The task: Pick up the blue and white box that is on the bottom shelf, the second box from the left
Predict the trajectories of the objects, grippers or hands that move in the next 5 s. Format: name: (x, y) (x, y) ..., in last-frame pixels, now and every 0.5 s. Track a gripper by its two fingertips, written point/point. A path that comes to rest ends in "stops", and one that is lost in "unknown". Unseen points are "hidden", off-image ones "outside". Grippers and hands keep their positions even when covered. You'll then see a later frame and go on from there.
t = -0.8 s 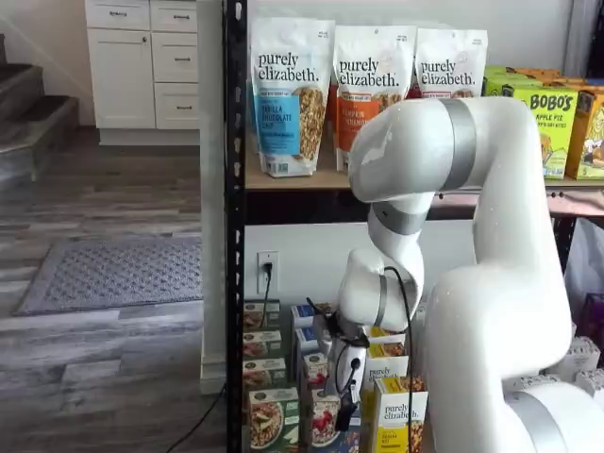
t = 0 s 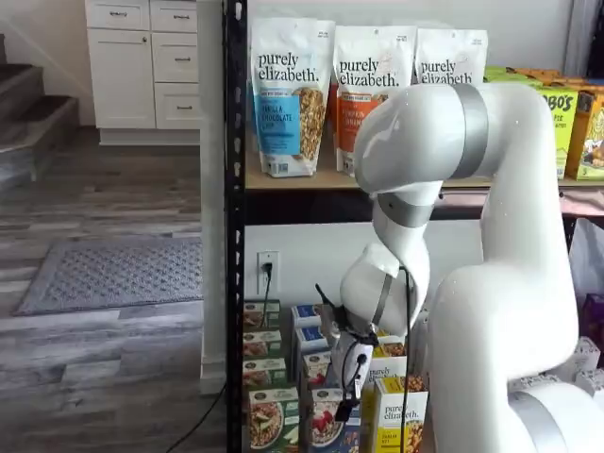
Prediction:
robot gripper: (341, 421)/(348, 401) (343, 421)/(351, 401) (345, 422)/(353, 401) (339, 418)/(346, 399) (336, 413)/(343, 396) (334, 414)/(341, 397) (333, 417)/(340, 400) (335, 424)/(340, 406) (336, 429)/(339, 413) (335, 433)/(338, 417) (334, 433)/(337, 420)

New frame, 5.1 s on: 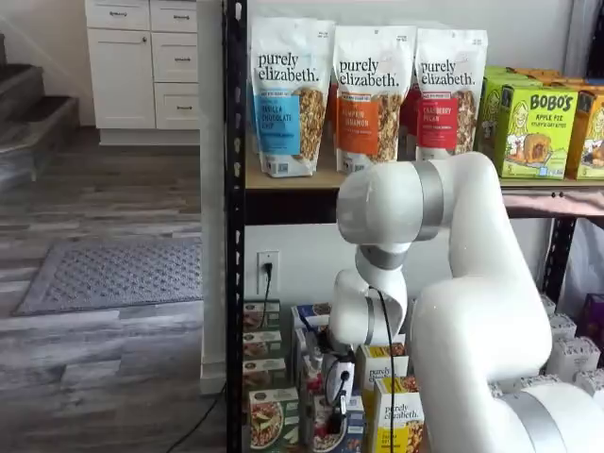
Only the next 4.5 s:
blue and white oatmeal box: (337, 431) (338, 432) (340, 433) (343, 433) (354, 435) (360, 436) (362, 435) (361, 420) (368, 409) (372, 402)
robot gripper: (333, 433)/(337, 421) (334, 432)/(338, 421) (337, 432)/(341, 421) (340, 433)/(343, 422) (350, 436)/(354, 424) (356, 437)/(360, 425) (358, 435)/(361, 423) (358, 419)/(361, 407) (365, 403)/(369, 391) (369, 393)/(373, 381)

